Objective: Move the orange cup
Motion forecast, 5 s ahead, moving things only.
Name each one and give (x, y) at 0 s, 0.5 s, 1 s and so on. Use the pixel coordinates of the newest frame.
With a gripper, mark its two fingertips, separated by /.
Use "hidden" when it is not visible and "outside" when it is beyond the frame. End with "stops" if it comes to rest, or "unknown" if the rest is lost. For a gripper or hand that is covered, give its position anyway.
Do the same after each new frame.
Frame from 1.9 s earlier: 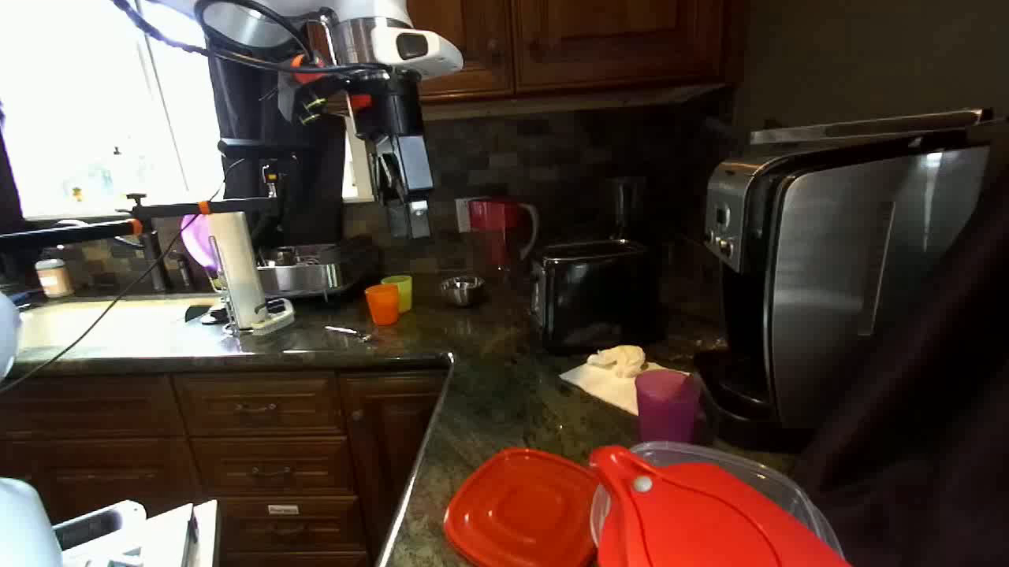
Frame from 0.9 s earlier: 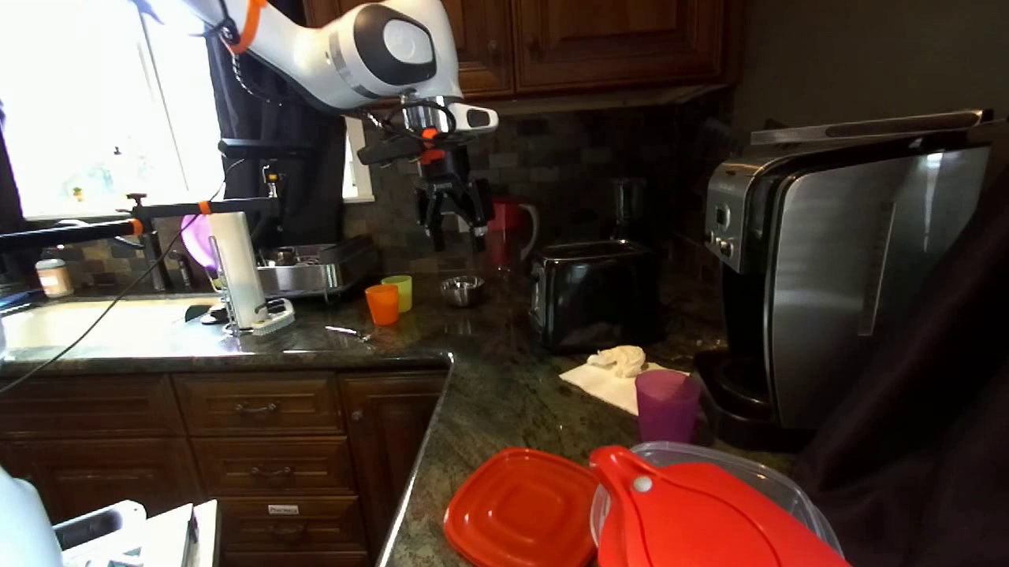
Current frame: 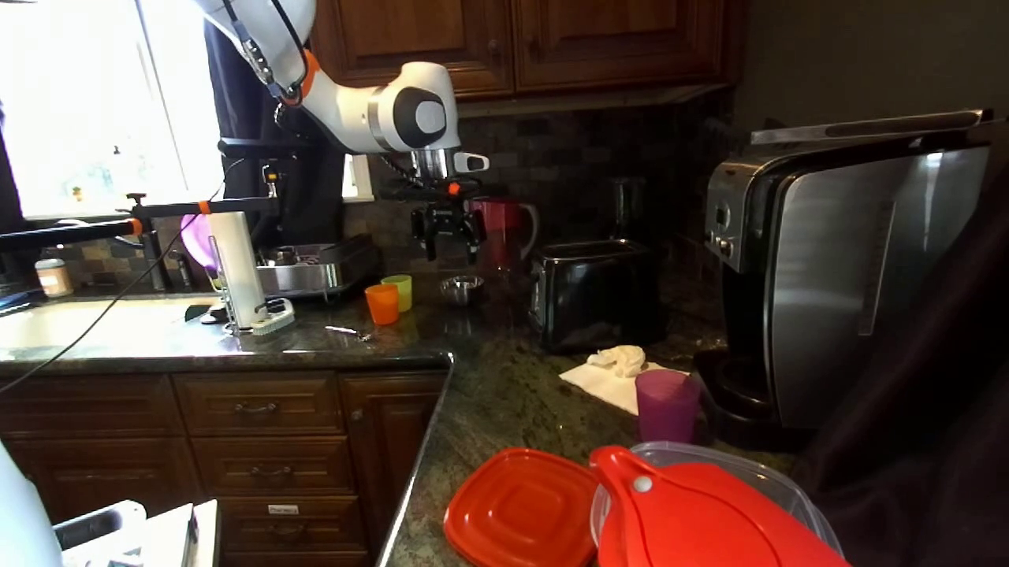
orange cup: (383, 306) (383, 306) (383, 306) (383, 306) (383, 305) (385, 305) (386, 304) (392, 288) (400, 266) (411, 247) (417, 206)
yellow-green cup: (397, 293) (397, 293) (397, 293) (397, 293) (397, 293) (397, 293) (397, 293) (404, 290) (412, 286) (423, 283) (437, 283)
gripper: (472, 262)/(435, 260) (434, 269)/(398, 262) (408, 285)/(373, 272) (408, 299)/(373, 284) (414, 301)/(379, 289) (417, 301)/(382, 290) (416, 303)/(395, 296) (412, 285)/(410, 285) (415, 251)/(413, 251) (423, 235)/(422, 235) (429, 183)/(428, 183)

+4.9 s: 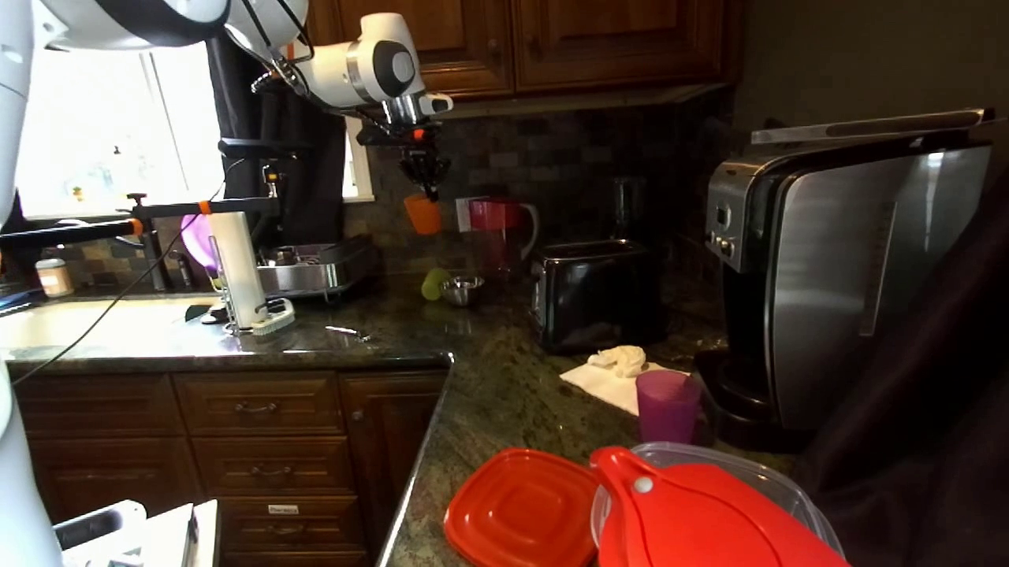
orange cup: (423, 214) (403, 182) (430, 129) (460, 74) (503, 131) (533, 225) (536, 240) (611, 297) (697, 361) (728, 386) (758, 411)
gripper: (436, 200)/(435, 200) (409, 159)/(408, 159) (427, 132)/(426, 132) (454, 50)/(454, 50) (496, 112)/(496, 112) (517, 211)/(518, 210) (513, 227)/(514, 225) (599, 294)/(600, 292) (675, 350)/(677, 348) (752, 364)/(754, 362) (742, 399)/(744, 398)

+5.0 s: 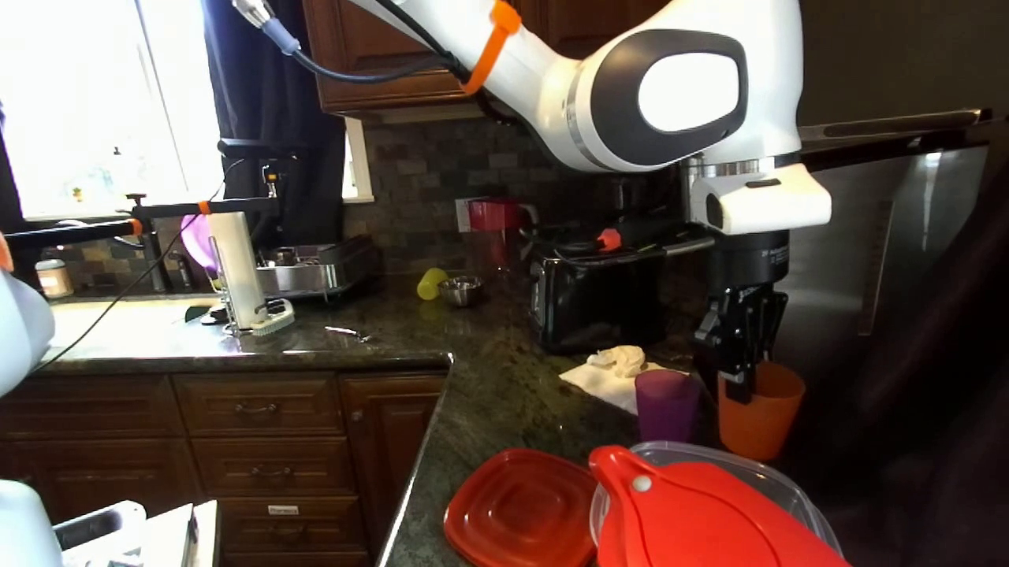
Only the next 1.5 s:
orange cup: (758, 411) (726, 429) (701, 443) (698, 443)
gripper: (742, 399)/(744, 398) (706, 428)/(708, 426) (668, 439)/(684, 427) (621, 363)/(664, 335)

